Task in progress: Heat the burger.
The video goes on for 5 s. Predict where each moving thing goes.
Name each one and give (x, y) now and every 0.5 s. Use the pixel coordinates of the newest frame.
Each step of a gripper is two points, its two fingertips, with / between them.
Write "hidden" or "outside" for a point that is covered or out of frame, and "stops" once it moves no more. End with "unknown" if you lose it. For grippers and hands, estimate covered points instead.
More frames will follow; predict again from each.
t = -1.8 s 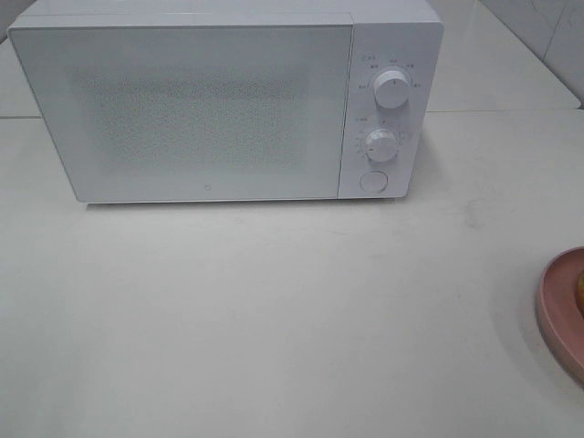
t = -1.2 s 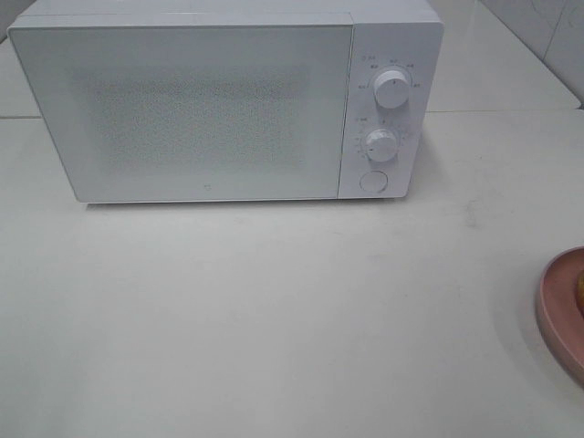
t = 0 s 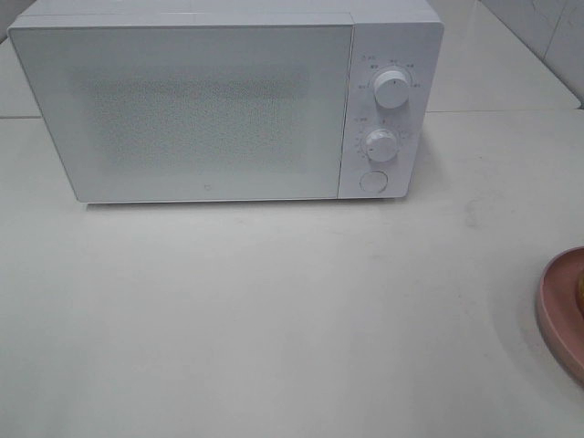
black robot gripper: outside outside (571, 133)/(582, 133) (516, 144)/(577, 142) (457, 161)/(552, 157) (420, 173)/(518, 168) (383, 179)/(484, 173) (371, 183)/(469, 181) (389, 189)/(433, 215) (400, 192)/(409, 225) (401, 190)/(403, 199)

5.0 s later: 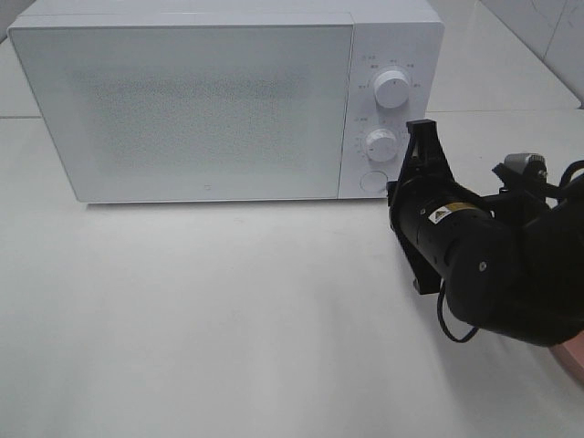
white microwave door: (189, 112) (189, 112) (189, 112) (189, 112) (189, 112) (189, 112) (189, 112) (187, 130) (146, 177) (131, 187) (126, 190)
black robot gripper: (401, 190)/(403, 199) (394, 188)/(396, 194) (380, 186)/(381, 192) (380, 182)/(381, 188) (377, 181)/(378, 186) (373, 180)/(374, 185) (375, 180)/(376, 185) (372, 178)/(373, 183) stops

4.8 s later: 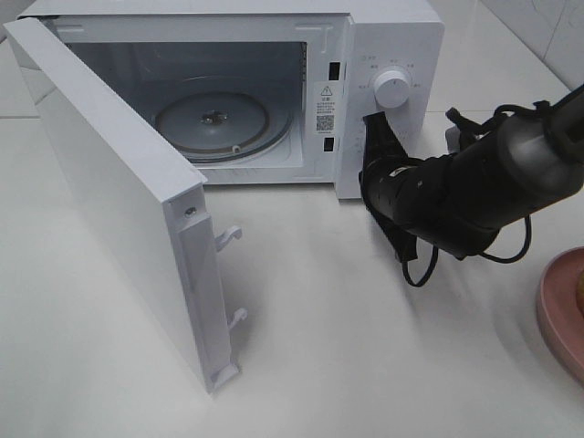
pink plate: (582, 319) (582, 319) (582, 319) (582, 319) (582, 319) (582, 319) (582, 321) (582, 322) (582, 319) hidden (581, 269)
black robot gripper: (372, 177)/(374, 183) (367, 186)/(370, 192) (400, 239)/(422, 239) (475, 304)/(517, 276) (514, 341)/(560, 305) (508, 372)/(566, 328) (523, 372)/(566, 337) (545, 364)/(567, 343) (567, 353)/(574, 342) (580, 336)/(582, 325) (573, 318)/(578, 305)

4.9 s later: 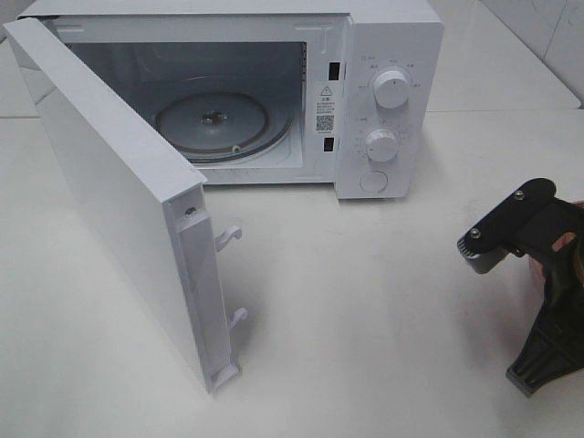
pink plate: (582, 269) (570, 269) (527, 267) (483, 264) (433, 248) (390, 236) (360, 224) (334, 206) (308, 188) (271, 172) (243, 154)
burger: hidden (558, 225) (508, 226) (459, 227) (403, 216) (357, 209) (329, 198) (307, 180) (284, 162) (248, 148) (218, 133)
black robot gripper: (578, 315)/(582, 302) (555, 330)/(559, 315) (529, 331)/(532, 315) (503, 332)/(505, 316) (476, 316)/(478, 299) (451, 297)/(453, 281) (427, 277)/(430, 262) (403, 251)/(406, 237) (379, 226)/(382, 212) (333, 202)/(336, 189) (294, 182)/(296, 169)

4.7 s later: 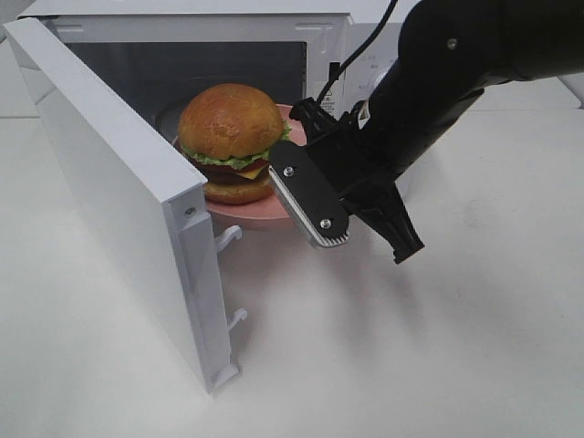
pink plate: (255, 165) (234, 146) (219, 132) (213, 122) (212, 112) (216, 112) (220, 116) stops
burger: (233, 143) (209, 126) (194, 110) (192, 98) (191, 89) (194, 89) (201, 93) stops
black robot gripper: (312, 193)/(315, 180) (281, 175)/(284, 163) (260, 161)/(262, 149) (250, 152)/(253, 141) (242, 145)/(245, 134) (239, 146)/(241, 134) (235, 152)/(238, 134) (236, 159)/(240, 124) (249, 166)/(253, 117) (274, 178)/(279, 125) (315, 203)/(324, 146)

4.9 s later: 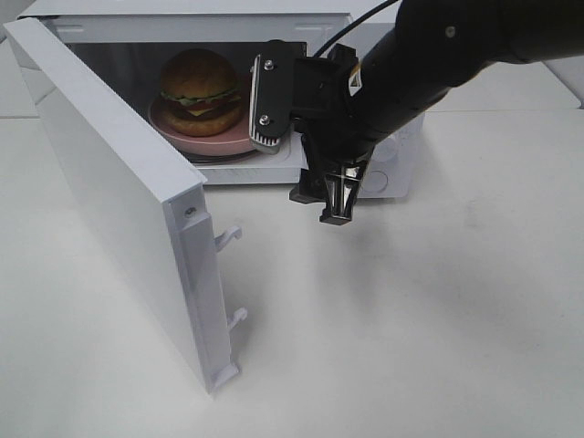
black robot gripper: (300, 195)/(307, 139) (373, 233)/(395, 175) (446, 271)/(484, 212) outside outside outside outside outside outside outside outside

